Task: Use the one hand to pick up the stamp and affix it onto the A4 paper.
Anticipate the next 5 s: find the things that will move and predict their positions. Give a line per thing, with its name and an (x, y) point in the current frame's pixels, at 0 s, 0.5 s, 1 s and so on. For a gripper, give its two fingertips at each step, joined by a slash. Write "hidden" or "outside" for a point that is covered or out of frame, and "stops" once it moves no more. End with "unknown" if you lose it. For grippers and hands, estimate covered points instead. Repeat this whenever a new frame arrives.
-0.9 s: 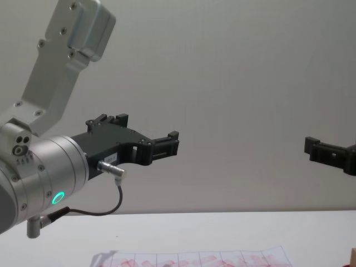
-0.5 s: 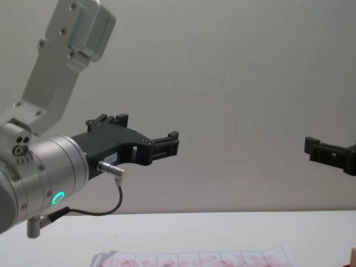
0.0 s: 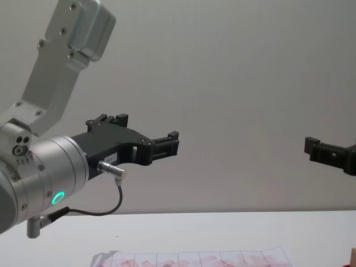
wooden stamp: (354, 259) (354, 259) (354, 259) (354, 259) (354, 259) (354, 259) (354, 259) (355, 259) (353, 248) (331, 220) (297, 231)
right gripper: (309, 145)/(355, 132) (310, 147)/(355, 135) (327, 170)/(355, 158) (343, 199)/(355, 188) (343, 237)/(355, 225) (346, 253)/(355, 241) (347, 262)/(355, 251) outside (355, 249)/(355, 245) (329, 220)/(343, 216) (295, 232)/(312, 228)

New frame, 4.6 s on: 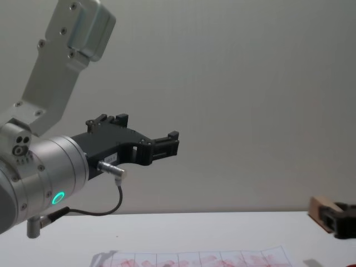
wooden stamp: (325, 214) (290, 236) (254, 257) (253, 260) (256, 254) (281, 230) (310, 212) (328, 233) (347, 254) (350, 258) (350, 258)
right gripper: (322, 213)/(339, 209) (288, 236)/(305, 232) (255, 259)/(271, 255) (253, 266)/(269, 264) (254, 259)/(271, 254) (278, 234)/(296, 229) (303, 210)/(320, 205) outside outside outside outside

